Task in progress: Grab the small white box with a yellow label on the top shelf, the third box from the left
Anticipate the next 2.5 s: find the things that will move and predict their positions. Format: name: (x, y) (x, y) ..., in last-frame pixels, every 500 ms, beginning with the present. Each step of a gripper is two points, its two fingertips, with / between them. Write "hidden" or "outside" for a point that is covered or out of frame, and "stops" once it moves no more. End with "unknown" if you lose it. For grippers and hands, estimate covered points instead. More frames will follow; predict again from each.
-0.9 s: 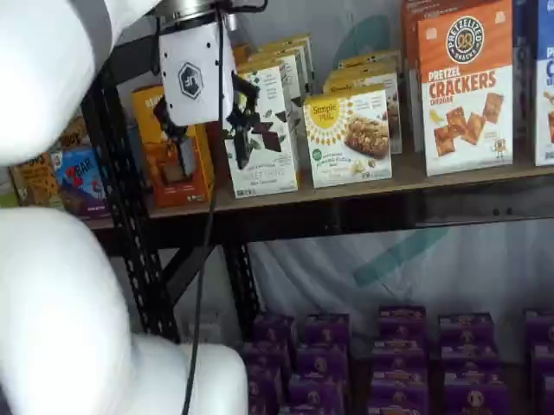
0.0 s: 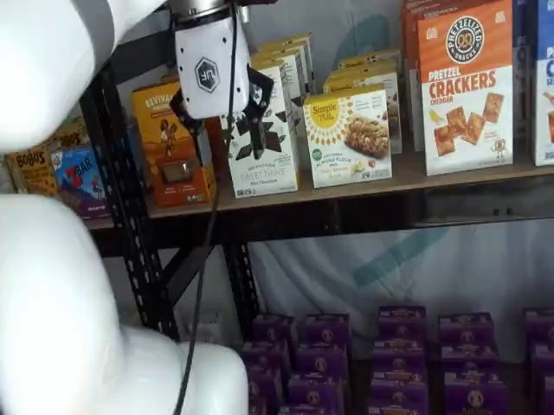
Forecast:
gripper: (207, 161)/(256, 156) (224, 158)/(273, 151) (233, 155)/(281, 149) (243, 150)/(291, 141) (261, 137)/(307, 126) (271, 126)/(318, 114)

